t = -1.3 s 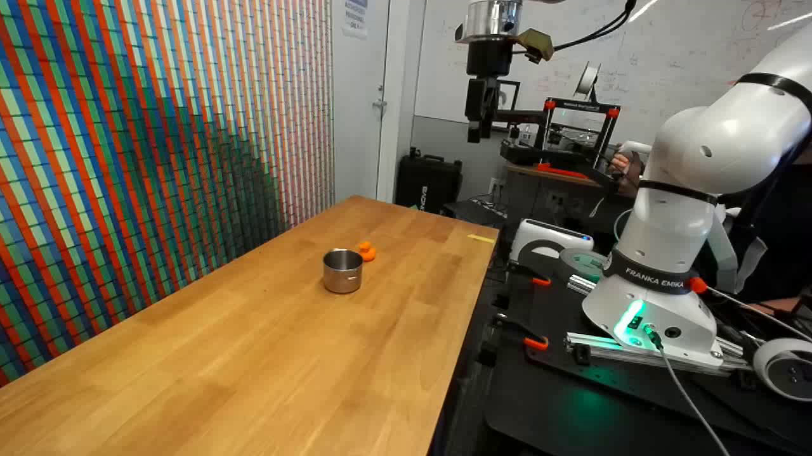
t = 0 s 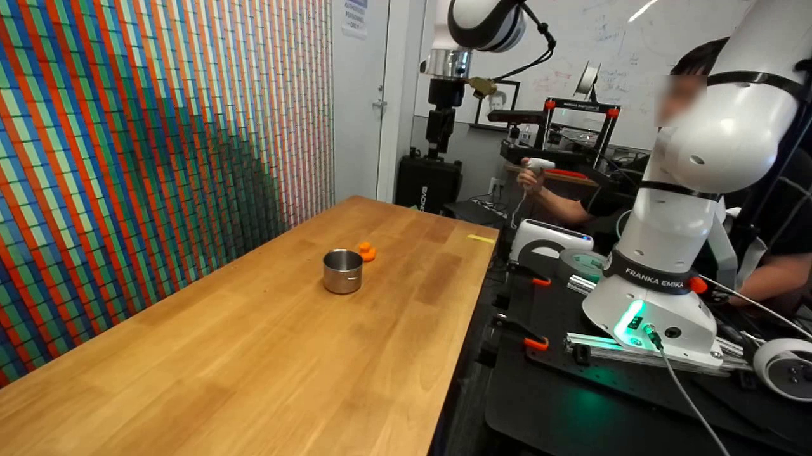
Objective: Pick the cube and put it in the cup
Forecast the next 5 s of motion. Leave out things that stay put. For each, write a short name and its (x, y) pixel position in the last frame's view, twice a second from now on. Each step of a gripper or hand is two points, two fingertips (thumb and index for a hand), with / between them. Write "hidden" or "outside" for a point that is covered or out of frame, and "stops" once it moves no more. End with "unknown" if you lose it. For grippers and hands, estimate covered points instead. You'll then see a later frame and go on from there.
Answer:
small orange toy: (365, 252) (365, 252) (365, 252) (365, 252) (365, 251) (361, 243) (358, 235) (352, 228) (338, 225) (341, 249) (344, 270)
operator's hand: (532, 168)/(521, 172) (539, 167)/(529, 172) (548, 165)/(538, 172) (524, 163)/(514, 170) (517, 165)/(508, 175) (533, 153)/(522, 162) (549, 140)/(537, 148) (561, 135)/(547, 142) (556, 156)/(541, 161) (562, 135)/(548, 140) (568, 117)/(554, 122)
gripper: (442, 153)/(433, 159) (419, 187)/(415, 194) (419, 202)/(421, 212) (396, 221)/(397, 235) (377, 232)/(377, 247) (367, 249)/(367, 259) (362, 242)/(361, 247) (350, 224)/(346, 225) (340, 227)/(334, 226) (353, 241)/(342, 240) (348, 221)/(333, 221)

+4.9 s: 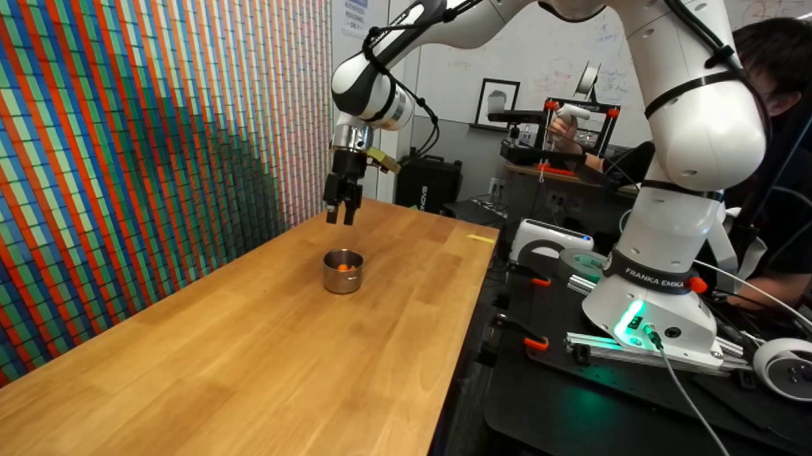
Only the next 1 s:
gripper: (348, 225)/(333, 224) (357, 194)/(341, 195) (371, 182)/(354, 185)

